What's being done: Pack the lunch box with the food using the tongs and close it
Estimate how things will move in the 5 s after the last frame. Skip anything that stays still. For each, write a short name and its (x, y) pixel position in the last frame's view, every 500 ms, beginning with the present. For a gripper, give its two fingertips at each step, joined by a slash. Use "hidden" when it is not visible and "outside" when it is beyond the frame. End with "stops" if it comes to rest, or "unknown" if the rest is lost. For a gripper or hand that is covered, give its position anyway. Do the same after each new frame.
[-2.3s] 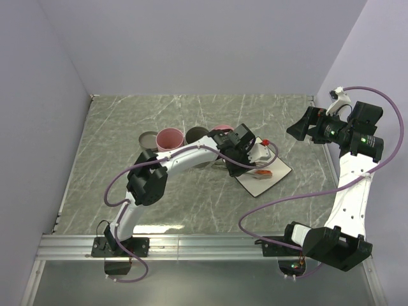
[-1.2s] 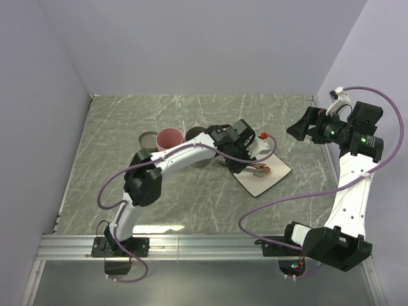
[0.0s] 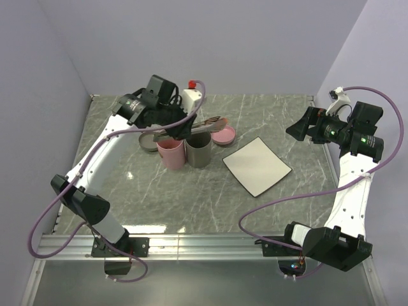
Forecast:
metal tongs: (194, 129) (186, 132) (181, 135) (187, 134) (225, 138) (255, 149) (257, 158) (256, 165) stops
orange food piece: (219, 122) (207, 126) (198, 131) (200, 147) hidden hidden hidden hidden hidden hidden hidden
robot's left gripper: (186, 131)/(191, 137) (172, 136)/(177, 141) (171, 137)/(176, 143) (171, 131)/(177, 138) (218, 137)/(223, 146) (245, 151)/(251, 158) (248, 160)/(254, 167) (248, 166)/(254, 174) (245, 168)/(254, 178) stops
robot's right gripper: (287, 129)/(305, 131) (287, 129)/(305, 131) (287, 130)/(305, 131) (287, 130)/(305, 131) (290, 125)/(309, 127) (299, 122)/(317, 126) stops

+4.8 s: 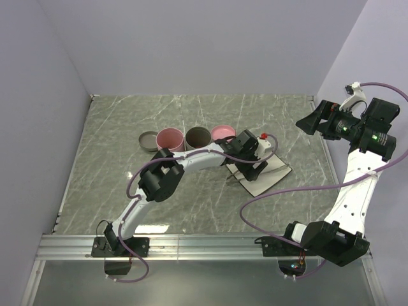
pink lid with brown strap: (223, 135) (223, 135) (223, 135) (223, 135) (223, 135) (223, 135) (223, 135) (223, 135) (225, 128) (229, 109) (217, 106)
robot's left gripper: (246, 165)/(256, 179) (249, 159)/(260, 174) (247, 144)/(259, 160) (216, 106)/(230, 122) (216, 129)/(227, 143) (219, 128)/(229, 142) (222, 136)/(230, 148) (223, 140)/(229, 149) (225, 144)/(227, 146) (233, 131)/(233, 131) (222, 113)/(222, 113)
robot's right gripper: (297, 123)/(315, 126) (297, 123)/(315, 126) (297, 122)/(314, 125) (297, 118)/(314, 121) (297, 121)/(315, 124) (296, 123)/(314, 126) (296, 124)/(313, 127) (295, 124)/(313, 127) (295, 124)/(313, 127) (294, 123)/(311, 125) (276, 123)/(294, 117)

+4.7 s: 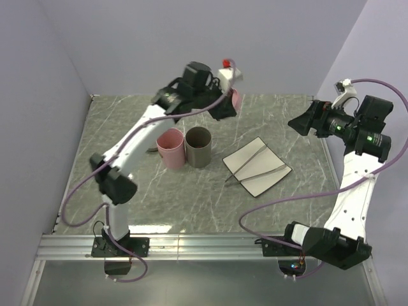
pink lid with brown strap: (231, 100) (204, 111) (199, 121) (196, 126) (199, 133) (200, 134) (199, 134) (192, 125) (177, 112) (171, 124) (170, 135)
robot's left gripper: (235, 114)/(235, 114) (204, 117)/(204, 117) (194, 124)/(194, 124) (188, 132)/(188, 132) (191, 140)/(191, 140) (193, 142)/(193, 142) (193, 143)/(192, 143) (190, 121)/(184, 127) (142, 82)/(158, 88) (100, 92)/(120, 87) (109, 105)/(126, 98)
robot's right gripper: (289, 122)/(306, 122) (263, 130)/(281, 115) (235, 141)/(249, 116) (206, 146)/(216, 126) (199, 149)/(207, 132) (201, 144)/(206, 135) (202, 141)/(202, 141) (195, 132)/(195, 132) (176, 106)/(176, 106) (172, 126)/(172, 126) (166, 131)/(166, 131)

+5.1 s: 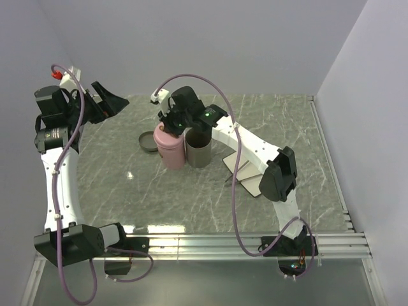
robot's left gripper: (111, 108)/(127, 101) (111, 111)/(127, 103) (112, 111)/(127, 104) (115, 117)/(128, 109) (116, 117)/(129, 109) (117, 118)/(129, 110) (118, 120)/(130, 111) (119, 122)/(131, 114) (119, 124)/(131, 116) (121, 127)/(129, 120) (131, 131)/(137, 125)
robot's right gripper: (165, 131)/(165, 131) (165, 131)/(165, 131) (165, 135)/(165, 135) (164, 137)/(164, 137) (163, 137)/(163, 137) (166, 133)/(166, 133) (165, 134)/(165, 134) (165, 135)/(165, 135) (164, 137)/(164, 137) (162, 140)/(165, 135) (158, 133)/(168, 120)

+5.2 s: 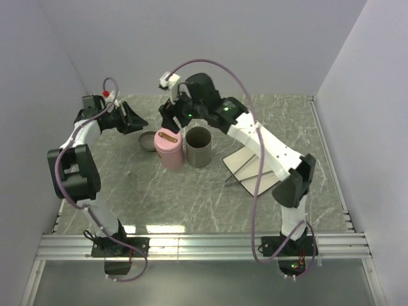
pink lid with brown strap: (168, 139) (170, 141) (170, 154) (170, 168) (170, 175) stops
pink cylindrical container: (170, 150) (171, 152) (172, 165) (172, 178) (172, 184) stops
grey lid with brown strap: (150, 141) (150, 141) (151, 141) (151, 142) (152, 142) (152, 142) (152, 142) (152, 142) (150, 141) (149, 134) (144, 95)
robot's left gripper: (142, 128)/(147, 124) (166, 134)/(171, 131) (171, 151)/(174, 149) (170, 167)/(172, 165) (163, 157)/(168, 159) (138, 128)/(149, 138) (143, 139)/(146, 152) (146, 146)/(147, 154) (149, 150)/(149, 152) (151, 146)/(151, 146) (149, 105)/(149, 105)
robot's right gripper: (162, 126)/(173, 112) (200, 117)/(212, 106) (206, 118)/(218, 108) (207, 124)/(219, 113) (208, 124)/(221, 113) (217, 128)/(233, 114) (236, 133)/(252, 121) (238, 135)/(255, 123) (238, 135)/(255, 123) (236, 134)/(253, 123) (232, 117)/(248, 106)

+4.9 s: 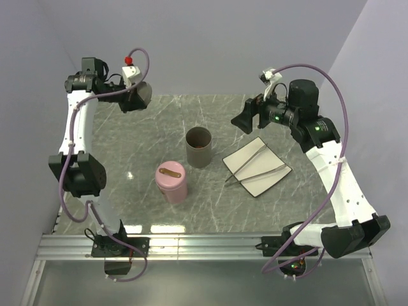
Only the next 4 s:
grey lid with brown strap: (142, 95) (167, 96) (181, 114) (185, 124) (184, 132) (187, 136) (186, 136) (190, 113) (191, 110)
robot's left gripper: (147, 106)/(147, 106) (166, 106)/(166, 106) (172, 126)/(172, 126) (175, 134)/(175, 134) (175, 143)/(175, 143) (178, 147)/(177, 147) (180, 147)/(177, 150) (182, 113)/(181, 129) (157, 99)/(173, 107)
robot's right gripper: (232, 120)/(248, 108) (227, 119)/(244, 99) (206, 134)/(220, 108) (201, 149)/(211, 126) (189, 149)/(196, 130) (189, 144)/(194, 132) (190, 140)/(190, 140) (193, 115)/(193, 115) (190, 106)/(190, 106)

